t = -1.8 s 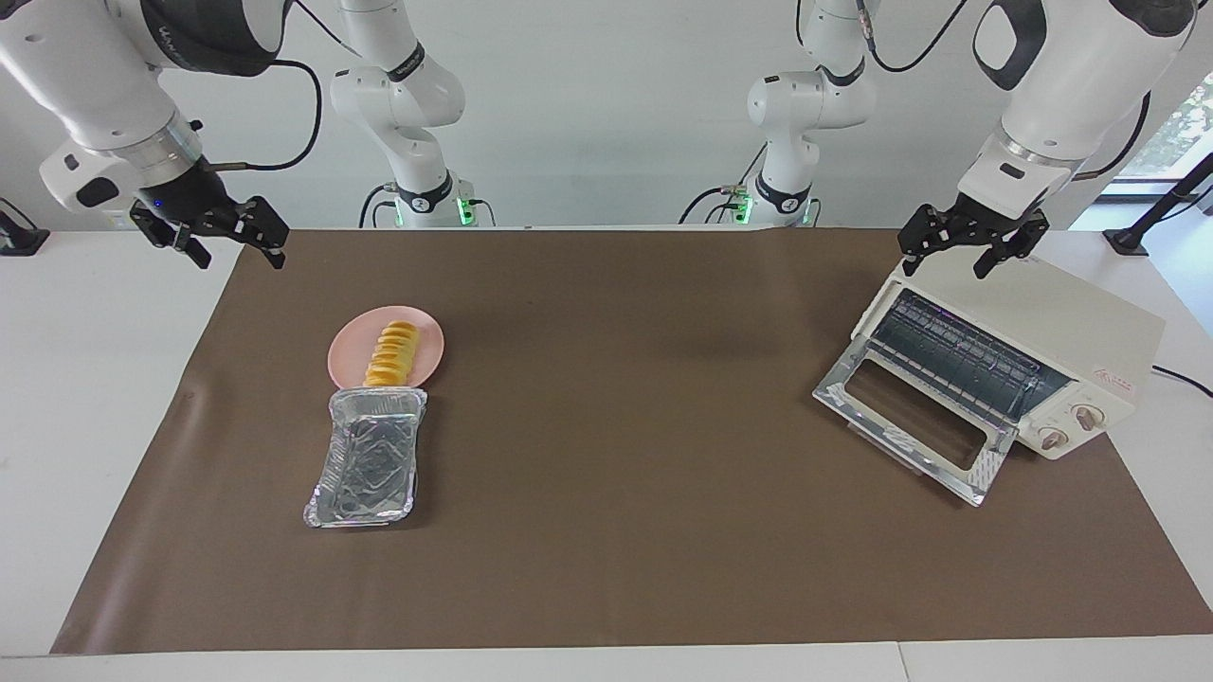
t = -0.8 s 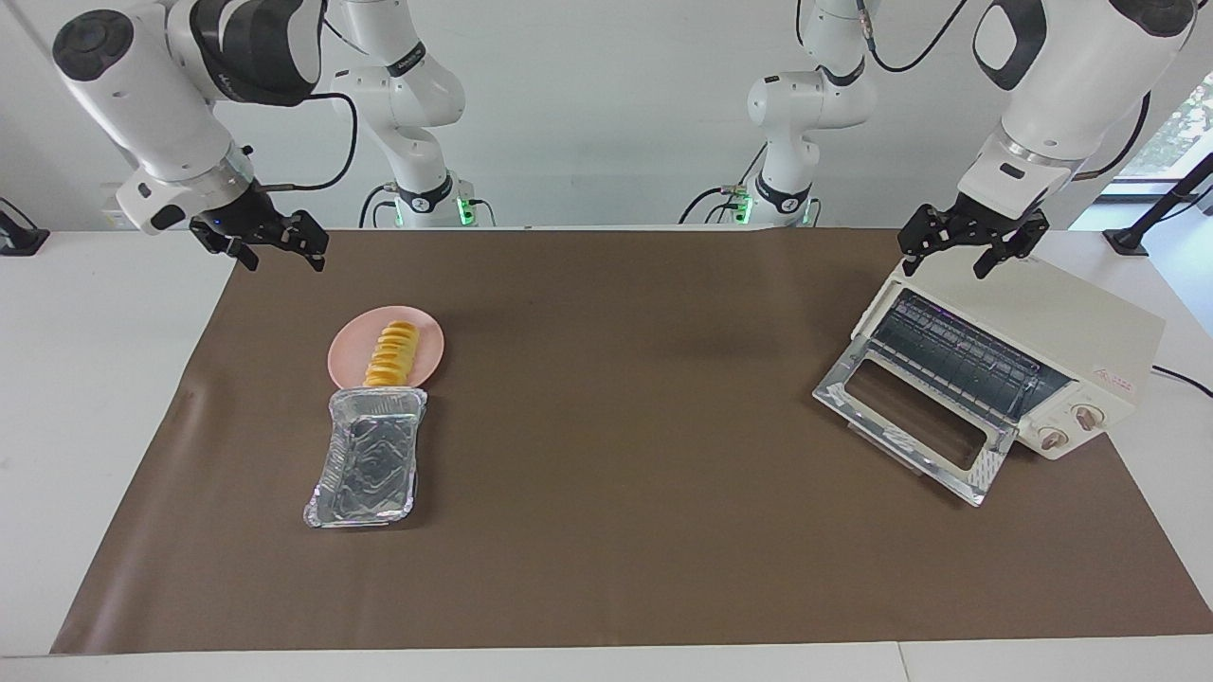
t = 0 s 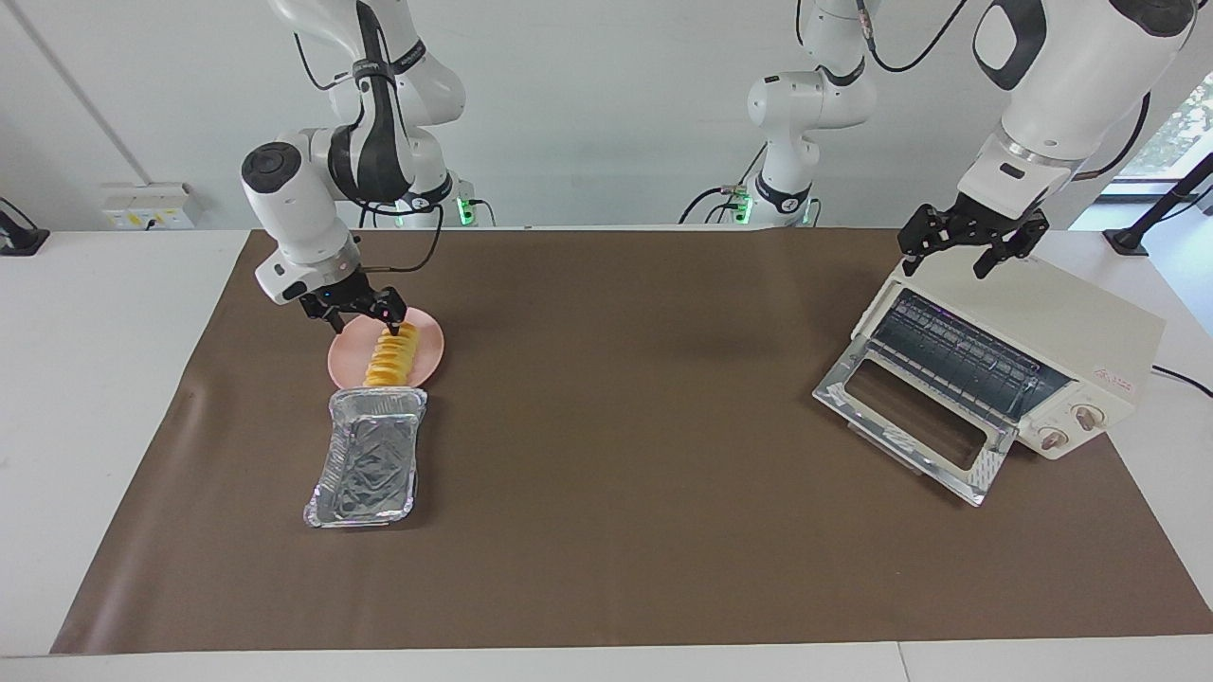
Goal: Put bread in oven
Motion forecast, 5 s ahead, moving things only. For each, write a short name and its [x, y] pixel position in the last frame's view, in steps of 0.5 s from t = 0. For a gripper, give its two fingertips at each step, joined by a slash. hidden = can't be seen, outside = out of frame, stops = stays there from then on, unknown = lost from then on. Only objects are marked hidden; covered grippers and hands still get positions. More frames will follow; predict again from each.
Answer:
yellow ridged bread loaf: [392, 356] [392, 356] [392, 356] [392, 356] [392, 347] [377, 349] [357, 388] [345, 440] [365, 457] [378, 460] [385, 460]
robot's right gripper: [342, 329]/[393, 332] [361, 345]/[412, 345] [367, 352]/[417, 351] [383, 356]/[406, 355] [395, 346]/[401, 346] [378, 326]/[385, 326] [341, 390]/[349, 389] [338, 429]/[349, 427] [357, 447]/[375, 443] [343, 449]/[398, 438] [293, 450]/[351, 440]

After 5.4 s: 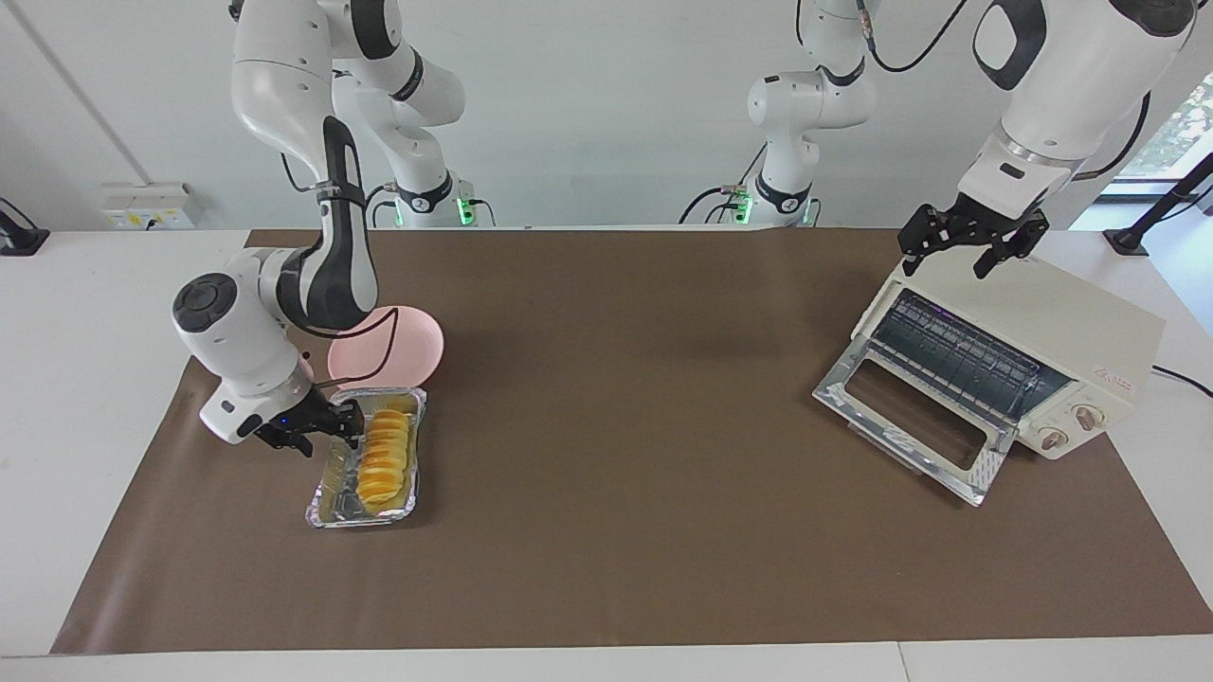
yellow ridged bread loaf: [385, 458] [383, 459] [393, 461] [472, 458] [590, 450] [646, 451] stops
aluminium foil tray: [368, 457] [367, 457] [379, 459] [459, 455] [585, 446] [644, 447] stops
robot's left gripper: [914, 270]/[980, 272] [914, 270]/[980, 272] [914, 270]/[980, 272] [914, 270]/[980, 271] [914, 266]/[980, 267] [912, 266]/[977, 265] [911, 267]/[975, 265] [899, 269]/[963, 269] [764, 345]/[826, 338] [600, 399]/[657, 387] [577, 426]/[630, 413]
robot's right gripper: [311, 452]/[352, 446] [336, 453]/[337, 453] [355, 459]/[356, 458] [446, 444]/[447, 444] [561, 439]/[562, 439] [601, 447]/[602, 447] [598, 443]/[615, 441] [535, 436]/[594, 431] [377, 360]/[445, 356] [263, 280]/[331, 281] [213, 273]/[280, 277]

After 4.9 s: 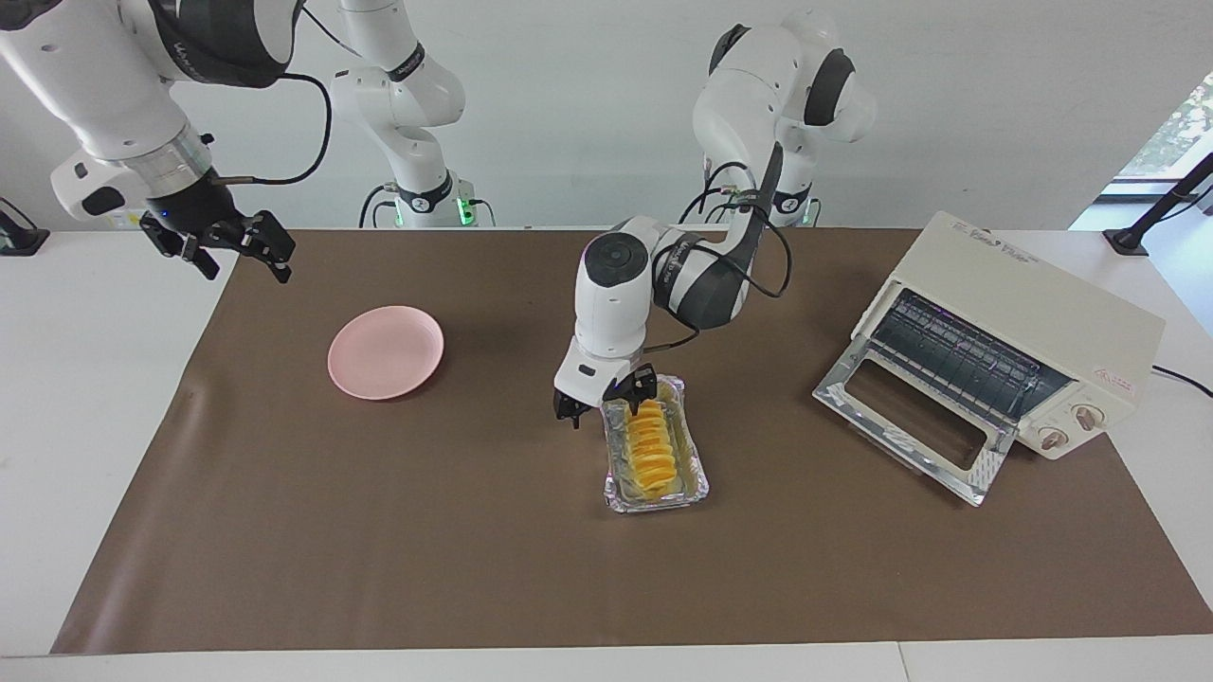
yellow ridged bread loaf: [650, 447] [650, 447] [650, 447] [650, 446] [654, 444] [727, 427] [787, 418] [889, 406] [926, 406] [940, 400] [954, 390]
aluminium foil tray: [650, 443] [650, 443] [650, 443] [650, 443] [655, 442] [731, 425] [791, 417] [892, 405] [927, 399] [941, 393] [956, 384]
robot's left gripper: [576, 423]/[630, 411] [575, 436]/[626, 423] [569, 433]/[617, 421] [591, 435]/[604, 431] [602, 431]/[603, 431] [671, 428]/[672, 427] [791, 417]/[792, 416] [845, 421]/[845, 420] [882, 414]/[883, 413] [901, 408]/[901, 407] [921, 398]/[921, 397]

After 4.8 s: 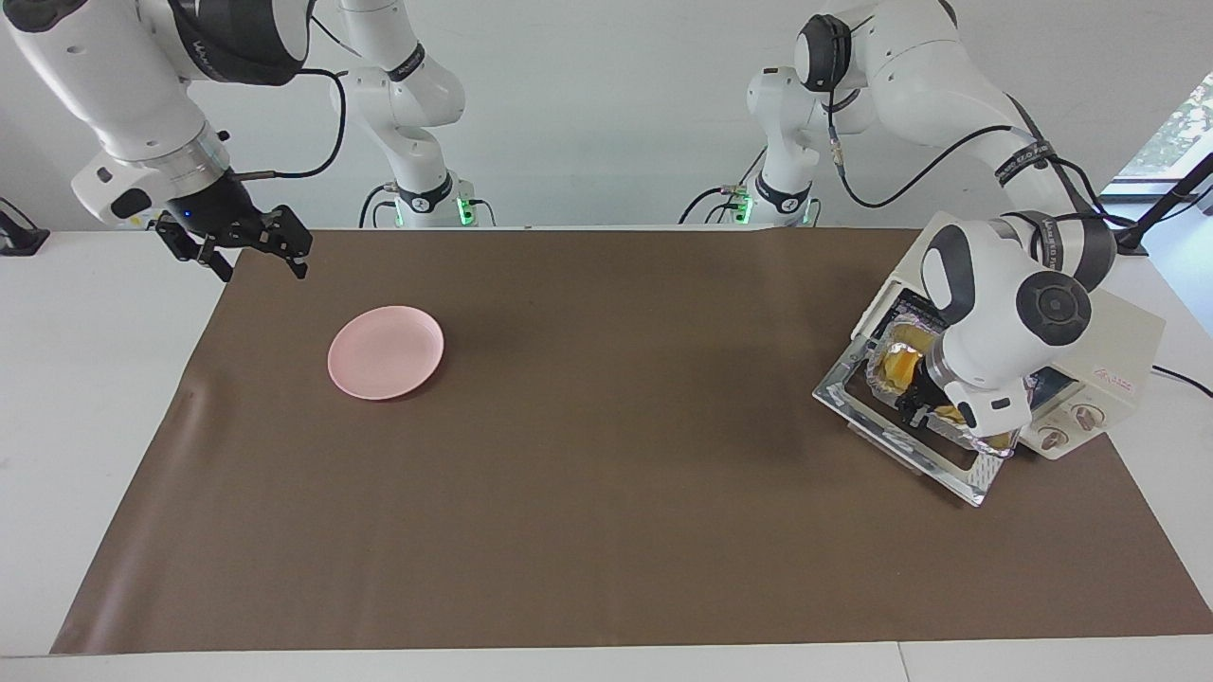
yellow ridged bread loaf: [946, 396] [965, 382] [968, 372] [961, 369] stops
aluminium foil tray: [946, 388] [969, 378] [972, 370] [964, 368] stops
robot's left gripper: [914, 402]/[914, 401] [931, 393]/[931, 392] [938, 381]/[938, 380] [928, 379]/[929, 379] [921, 376]/[922, 375] [922, 372]/[922, 372] [917, 378]/[928, 364] [911, 389]/[941, 352] [914, 394]/[949, 354] [896, 393]/[940, 359] [919, 316]/[974, 292]

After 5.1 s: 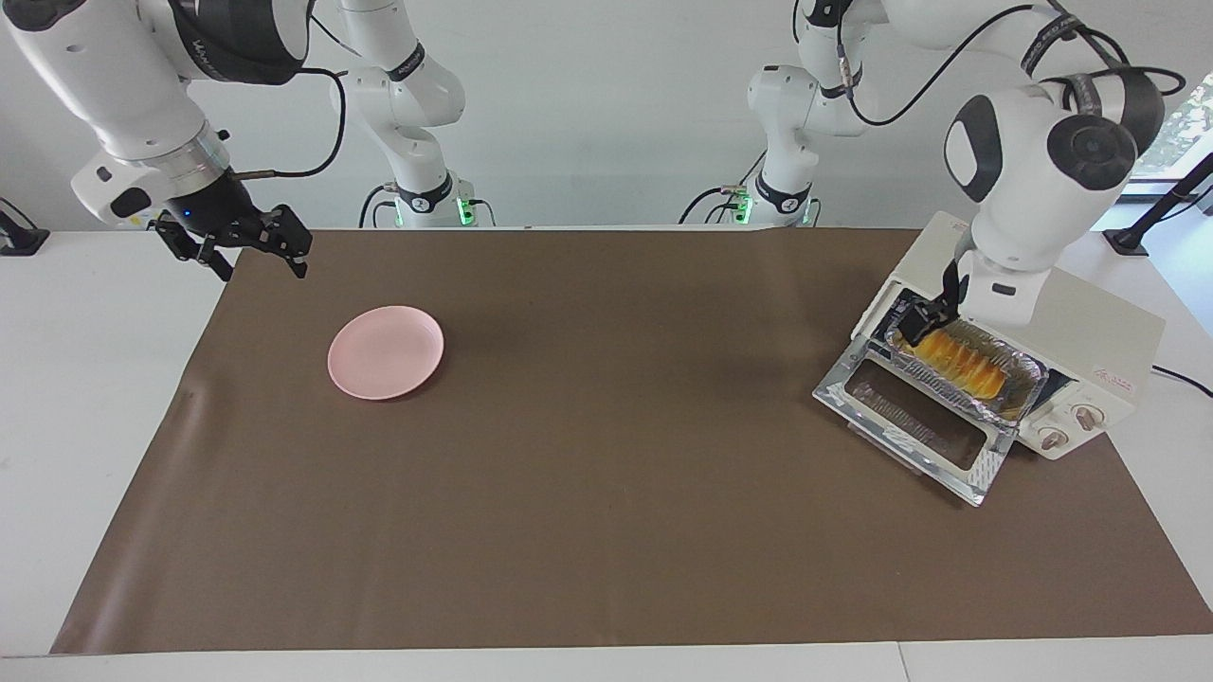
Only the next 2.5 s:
robot's left gripper: [921, 304]/[976, 281] [942, 266]/[999, 252] [923, 267]/[983, 257] stops

